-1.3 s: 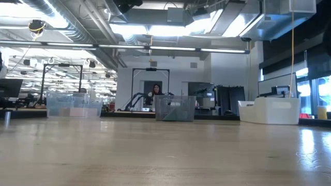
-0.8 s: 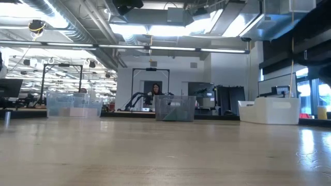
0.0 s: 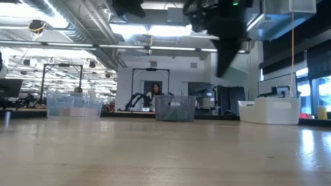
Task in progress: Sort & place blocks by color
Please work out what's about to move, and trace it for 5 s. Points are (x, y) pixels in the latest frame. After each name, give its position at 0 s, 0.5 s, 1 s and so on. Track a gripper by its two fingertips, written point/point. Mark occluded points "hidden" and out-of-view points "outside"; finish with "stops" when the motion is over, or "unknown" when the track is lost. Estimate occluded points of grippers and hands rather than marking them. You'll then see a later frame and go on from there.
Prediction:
green block: (233, 76) (187, 65) (183, 87) (179, 108) (178, 111) stops
robot's left gripper: (144, 13)/(141, 2) (140, 22)/(142, 17) (131, 15)/(134, 8) (132, 14)/(135, 7) (132, 14)/(135, 7) (121, 10)/(123, 3) outside outside outside (47, 0)/outside outside
robot's right gripper: (220, 78)/(222, 77) (179, 65)/(182, 64) (172, 89)/(174, 88) (173, 105)/(175, 104) (173, 102)/(178, 102) (177, 45)/(177, 52) outside outside outside outside outside

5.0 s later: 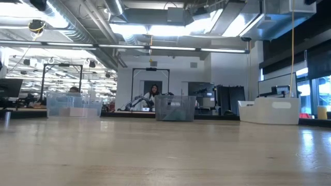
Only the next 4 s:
robot's left gripper: outside outside (78, 19)/(70, 11) (82, 39)/(75, 33) (79, 46)/(70, 41) stops
robot's right gripper: outside outside/(274, 5) (286, 13)/(265, 29) (277, 32)/(260, 44) (265, 42)/(254, 52) stops

